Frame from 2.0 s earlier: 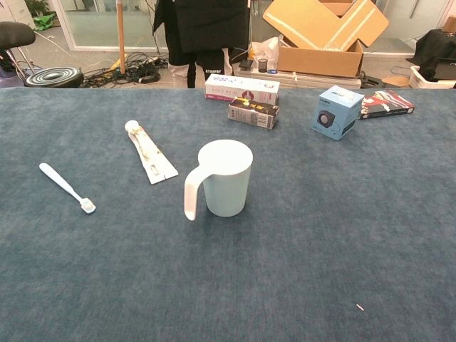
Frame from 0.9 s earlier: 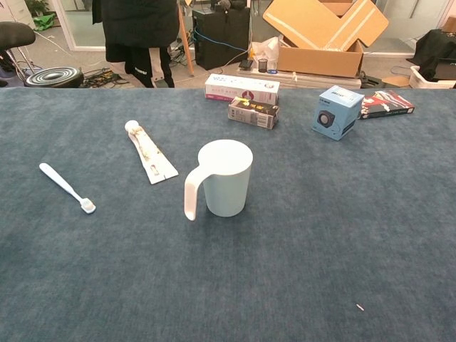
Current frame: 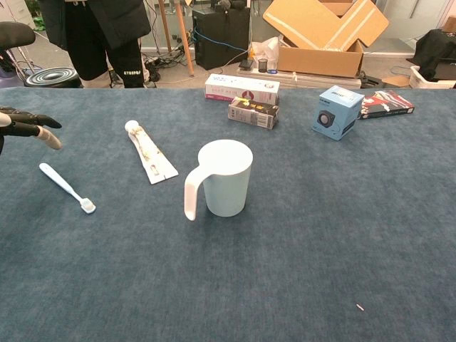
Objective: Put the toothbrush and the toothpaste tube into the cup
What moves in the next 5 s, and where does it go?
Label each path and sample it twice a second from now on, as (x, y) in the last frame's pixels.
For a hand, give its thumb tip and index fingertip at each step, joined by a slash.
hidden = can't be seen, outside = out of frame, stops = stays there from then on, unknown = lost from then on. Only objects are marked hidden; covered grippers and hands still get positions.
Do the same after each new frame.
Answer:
light blue toothbrush: (67, 187) (67, 187) (67, 187) (67, 187) (67, 187) (67, 185) (65, 187) (59, 192) stops
five-fingered robot hand: (0, 158)/(59, 148) (0, 169)/(56, 151) (0, 182)/(58, 160) (0, 185)/(61, 161) (1, 192)/(61, 169) (0, 187)/(48, 170) (4, 183)/(42, 172) (14, 173)/(46, 164) (29, 194)/(42, 173) (43, 202)/(47, 180) (52, 191)/(51, 185)

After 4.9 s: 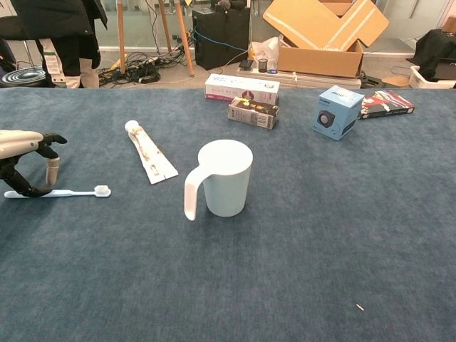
light blue toothbrush: (58, 193) (58, 193) (57, 194) (57, 193) (54, 193) (50, 192) (49, 187) (51, 180) (52, 173) (55, 167) (62, 160)
five-fingered robot hand: (51, 190)/(50, 185) (56, 195)/(58, 188) (58, 194)/(61, 187) (59, 197)/(59, 190) (58, 198)/(56, 191) (55, 198)/(52, 190) (53, 193)/(50, 185) (53, 187)/(50, 178) (55, 183)/(51, 172) (58, 178)/(53, 166) (65, 173)/(61, 159)

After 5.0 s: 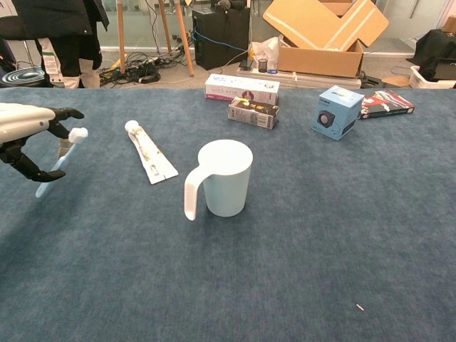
light blue toothbrush: (62, 160) (82, 130) (118, 110) (152, 90) (197, 79) (224, 79) (248, 85) (254, 106) (246, 140) (243, 154) (243, 154)
five-fingered robot hand: (65, 173)/(61, 159) (85, 146)/(80, 130) (121, 128)/(116, 112) (155, 110)/(149, 90) (200, 101)/(194, 79) (227, 101)/(220, 82) (251, 106)/(243, 89) (258, 124)/(249, 110) (243, 138)/(248, 107) (194, 111)/(215, 83) (128, 98)/(157, 84)

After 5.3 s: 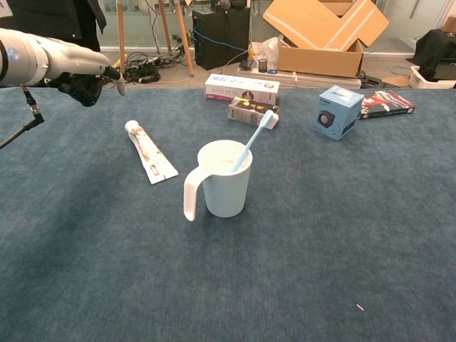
white toothpaste tube: (150, 153) (150, 153) (150, 153) (150, 153) (145, 153) (137, 152) stops
five-fingered robot hand: (90, 103)/(123, 94) (112, 129)/(144, 122) (129, 136)/(159, 130) (130, 140)/(159, 136) (118, 141)/(144, 140) (100, 138)/(123, 140) (118, 118)/(135, 111) (116, 142)/(126, 121) (119, 150)/(123, 130) (119, 155)/(118, 138) (115, 158)/(114, 142)

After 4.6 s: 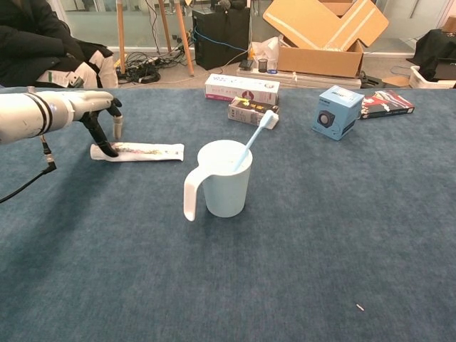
white toothpaste tube: (137, 152) (137, 152) (136, 151) (125, 152) (84, 151) (48, 165) (26, 185) (21, 200) stops
five-fingered robot hand: (118, 155)/(117, 139) (115, 158)/(113, 143) (113, 158)/(110, 144) (102, 158)/(98, 144) (63, 151)/(58, 138) outside outside outside (12, 189)/(22, 159) (22, 195)/(35, 165) (24, 204)/(36, 175)

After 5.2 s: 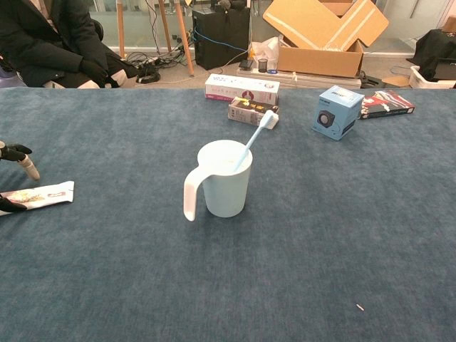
white toothpaste tube: (20, 200) (20, 200) (20, 200) (17, 201) (10, 194) (2, 168) (1, 148) (8, 140) (53, 105) (124, 86) (173, 73)
five-fingered robot hand: (26, 208)/(38, 179) (24, 212)/(34, 185) (25, 212)/(30, 190) (21, 213)/(19, 191) (17, 204)/(14, 184) outside outside (10, 143)/(7, 124) (66, 120)/(49, 87) (138, 99)/(125, 64) (187, 84)/(175, 47)

